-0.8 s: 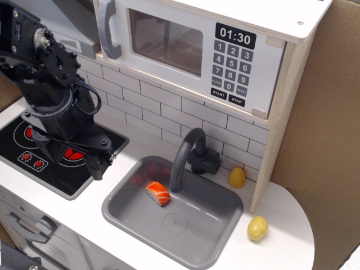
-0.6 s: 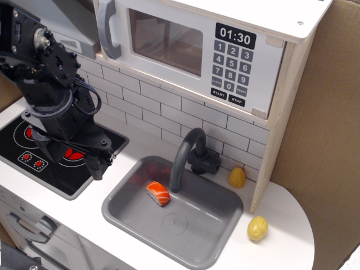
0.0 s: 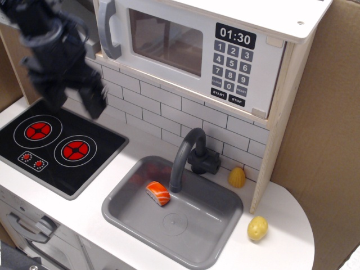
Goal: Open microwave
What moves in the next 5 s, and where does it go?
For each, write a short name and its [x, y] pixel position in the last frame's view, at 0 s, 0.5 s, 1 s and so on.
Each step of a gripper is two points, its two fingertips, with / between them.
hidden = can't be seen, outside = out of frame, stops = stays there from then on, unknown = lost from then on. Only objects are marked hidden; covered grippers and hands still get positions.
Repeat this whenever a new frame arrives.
white microwave door: [185, 50] [185, 50] [185, 50] [185, 50] [183, 52] [180, 57] [174, 63] [173, 64] [172, 65] [170, 68] [168, 72]
black robot gripper: [55, 110]/[95, 118] [76, 66]/[113, 72] [76, 44]/[112, 51] [81, 35]/[110, 41] [85, 40]/[105, 45] [83, 51]/[96, 54] [70, 64]/[85, 69] outside outside outside [78, 52]/[114, 57]

